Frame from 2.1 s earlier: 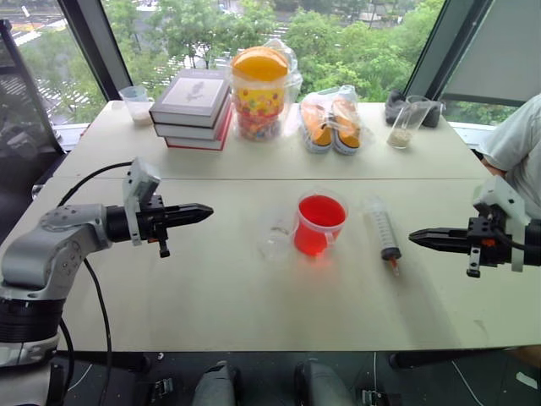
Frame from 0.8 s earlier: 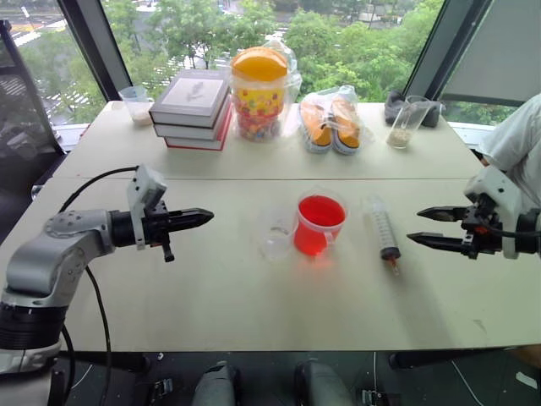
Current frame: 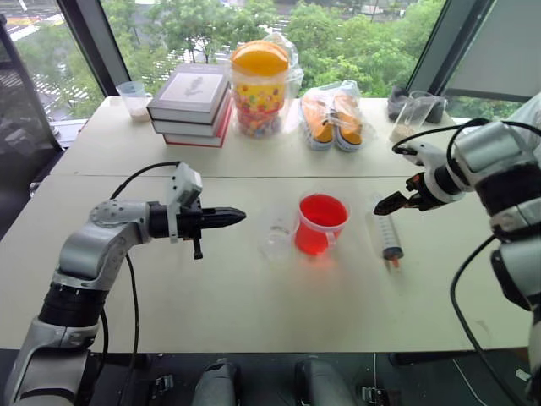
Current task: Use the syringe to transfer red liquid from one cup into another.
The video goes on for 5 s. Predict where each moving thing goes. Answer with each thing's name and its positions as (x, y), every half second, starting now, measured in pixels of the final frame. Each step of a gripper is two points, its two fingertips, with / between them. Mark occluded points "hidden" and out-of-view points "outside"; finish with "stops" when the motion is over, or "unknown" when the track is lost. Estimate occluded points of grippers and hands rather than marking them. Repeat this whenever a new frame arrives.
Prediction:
clear plastic syringe: (384, 231) (384, 231) (384, 231) (399, 230) (397, 112) (337, 143) (328, 162) (325, 168) (321, 170) (319, 173) (325, 172)
left gripper: (246, 217)/(244, 214) (249, 219)/(247, 217) (246, 221)/(243, 218) (241, 220)/(239, 217) (236, 200)/(234, 197) (249, 186)/(239, 163) (289, 162)/(280, 133) (315, 164)/(310, 134) (328, 161)/(323, 140) (335, 143)/(330, 138) (342, 141)/(338, 137)
right gripper: (374, 212)/(385, 204) (367, 217)/(383, 209) (366, 221)/(384, 213) (379, 218)/(396, 210) (382, 97)/(405, 96) (318, 140)/(343, 125) (311, 158)/(336, 145) (308, 167)/(332, 153) (303, 170)/(328, 157) (299, 173)/(325, 160) (306, 171)/(331, 158)

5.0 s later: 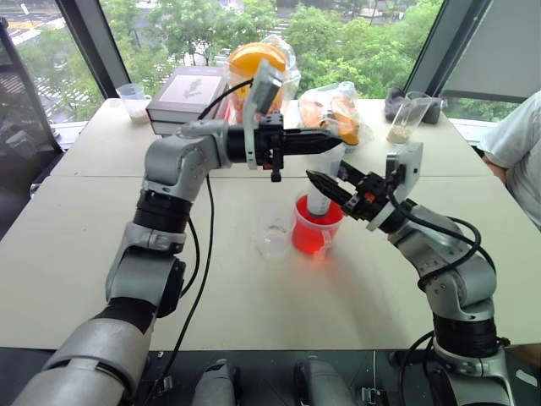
clear plastic syringe: (325, 172) (327, 173) (329, 174) (329, 174) (329, 174) (327, 172) (321, 164) (308, 147) (284, 138) (270, 172) (274, 172)
left gripper: (342, 141)/(338, 137) (345, 141)/(341, 137) (346, 141)/(342, 138) (347, 142)/(342, 138) (347, 138)/(343, 135) (347, 132)/(342, 125) (337, 129)/(330, 112) (296, 117)/(288, 101) (265, 105)/(257, 90) (263, 109)/(256, 94) (269, 130)/(261, 114)
right gripper: (306, 171)/(331, 158) (309, 172)/(334, 159) (310, 173)/(336, 160) (310, 174)/(336, 161) (310, 176)/(335, 163) (308, 177)/(333, 164) (302, 169)/(327, 155) (288, 155)/(314, 140) (263, 151)/(289, 133) (251, 181)/(274, 164) (255, 179)/(278, 162)

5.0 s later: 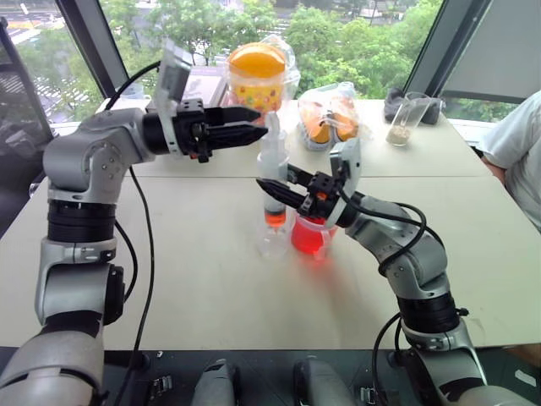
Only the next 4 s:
clear plastic syringe: (274, 172) (277, 171) (275, 175) (273, 177) (276, 172) (280, 152) (314, 118) (386, 182) (391, 235)
left gripper: (269, 130)/(261, 114) (276, 124)/(273, 118) (273, 130)/(272, 125) (273, 138)/(270, 132) (273, 141)/(265, 127) (254, 149)/(240, 121) (248, 175)/(235, 147) (253, 190)/(241, 161) (252, 206)/(243, 173)
right gripper: (255, 179)/(278, 162) (260, 178)/(282, 162) (257, 180)/(280, 163) (255, 178)/(278, 162) (258, 172)/(281, 156) (262, 150)/(286, 134) (296, 114)/(322, 101) (367, 173)/(389, 165) (369, 225)/(388, 214)

